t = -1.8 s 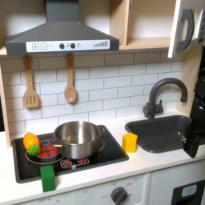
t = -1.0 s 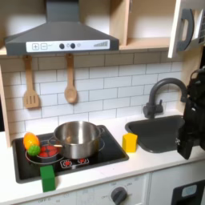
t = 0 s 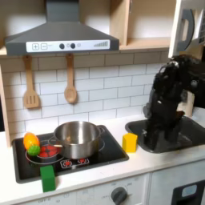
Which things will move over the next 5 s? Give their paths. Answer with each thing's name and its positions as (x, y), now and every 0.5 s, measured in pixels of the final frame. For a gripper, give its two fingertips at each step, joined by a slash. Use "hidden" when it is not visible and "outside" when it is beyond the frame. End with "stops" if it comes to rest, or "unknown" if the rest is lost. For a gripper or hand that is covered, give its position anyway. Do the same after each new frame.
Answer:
gripper: (150, 147)/(166, 141) (134, 137)/(148, 132) (121, 125)/(125, 124) (109, 112)/(109, 112) (99, 90)/(99, 90) (91, 73)/(91, 73) (84, 69)/(84, 69) (80, 64)/(80, 64) (79, 57)/(79, 57) (75, 52)/(75, 52) (74, 50)/(74, 50)

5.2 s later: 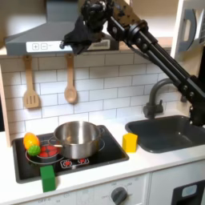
gripper: (73, 49)/(73, 49) (73, 49)/(73, 49) (74, 47)/(74, 47) (73, 46)/(73, 46) (74, 48)/(74, 48) (90, 68)/(90, 68) (102, 81)/(102, 81) (116, 98)/(116, 98) (126, 116)/(129, 116) (128, 128)/(142, 125) (128, 135)/(144, 131)

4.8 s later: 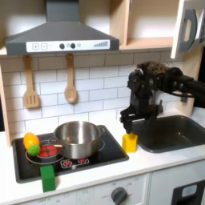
yellow block: (130, 143) (130, 143) (130, 143) (130, 143) (130, 143) (129, 135) (121, 116) (104, 116) (91, 118) (80, 129) (72, 138)
gripper: (127, 131)/(144, 128) (127, 138)/(143, 134) (122, 141)/(137, 138) (122, 145)/(137, 142) (122, 146)/(134, 144) (121, 137)/(133, 135) (112, 117)/(123, 115) (94, 115)/(105, 113) (80, 120)/(92, 118) (72, 123)/(87, 120) (71, 127)/(87, 124)

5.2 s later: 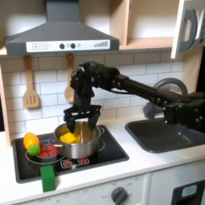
yellow block: (69, 140) (69, 140) (72, 139) (74, 139) (82, 137) (91, 135) (102, 135) (102, 136) (100, 136) (95, 135) (89, 135)
steel pot: (77, 140) (78, 140) (81, 139) (84, 139) (93, 138) (102, 137) (112, 137) (113, 138) (111, 138) (103, 139) (95, 140)
gripper: (71, 131)/(87, 128) (72, 135)/(88, 131) (72, 138)/(88, 134) (80, 140)/(96, 136) (88, 141)/(104, 138) (100, 139)/(116, 136) (110, 139)/(126, 136) (110, 138)/(126, 136) (97, 135)/(113, 133) (90, 137)/(106, 134) (77, 139)/(93, 136)

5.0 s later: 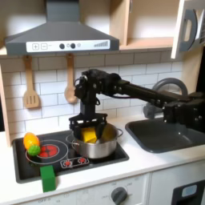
yellow block: (89, 135) (80, 136) (69, 137) (63, 138) (62, 139) stops
steel pot: (95, 140) (86, 140) (76, 141) (71, 142) stops
gripper: (77, 139)/(93, 136) (68, 140)/(85, 137) (59, 142)/(77, 139) (53, 143)/(71, 140) (53, 137)/(70, 133) (50, 137)/(68, 132) (46, 140)/(65, 135) (41, 148)/(61, 143) (38, 158)/(58, 153) (36, 166)/(57, 160) (34, 168)/(55, 162)

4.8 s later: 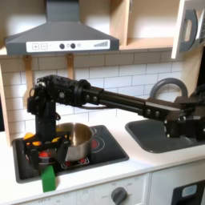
steel pot: (70, 142) (70, 142) (70, 142) (70, 142) (70, 142) (70, 142) (70, 142) (70, 142) (70, 142) (71, 140) (73, 138)
green block: (48, 179) (48, 179) (48, 179) (48, 179) (48, 179) (48, 179) (50, 178) (52, 178) (54, 169) (61, 150) (70, 132)
gripper: (36, 167)/(57, 161) (34, 170)/(55, 164) (35, 174)/(56, 168) (36, 178)/(57, 171) (36, 181)/(57, 175) (38, 181)/(58, 175) (40, 183)/(59, 177) (45, 183)/(55, 180) (45, 171)/(56, 168) (51, 153)/(61, 151) (64, 134)/(73, 133)

